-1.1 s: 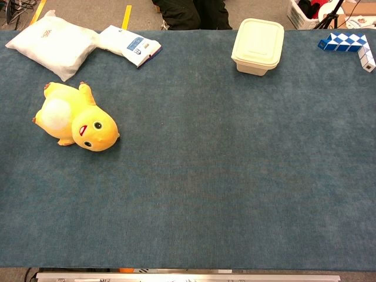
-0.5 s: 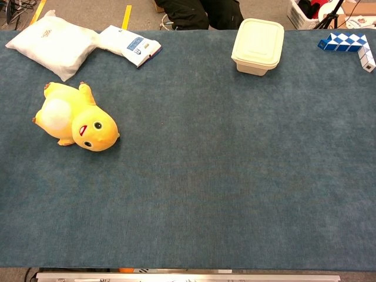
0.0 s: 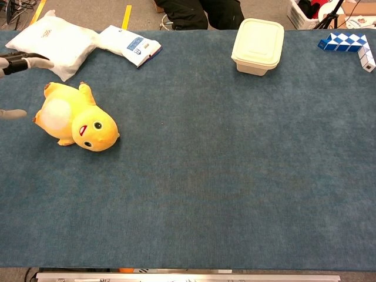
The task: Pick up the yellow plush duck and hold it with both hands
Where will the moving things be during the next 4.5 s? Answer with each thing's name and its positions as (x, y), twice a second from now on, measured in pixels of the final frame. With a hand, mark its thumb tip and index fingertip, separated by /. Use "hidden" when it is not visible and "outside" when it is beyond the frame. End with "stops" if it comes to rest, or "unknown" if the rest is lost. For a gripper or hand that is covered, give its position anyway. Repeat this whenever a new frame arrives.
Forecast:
yellow plush duck: (76, 118) (78, 118) (81, 120) (84, 124) (87, 121) (92, 106) (105, 94) (121, 88) (128, 87) (145, 87)
left robot hand: (26, 113)/(53, 65) (39, 119)/(72, 81) (52, 123)/(81, 87) (62, 129)/(86, 97) (65, 123)/(84, 94) (67, 108)/(82, 76) (76, 99)/(88, 62) (90, 94)/(100, 56) (93, 94)/(104, 56) (83, 98)/(103, 56)
right robot hand: outside outside outside outside outside outside (299, 98)/(274, 2) (225, 109)/(187, 10) (177, 111)/(137, 31) (180, 96)/(151, 42)

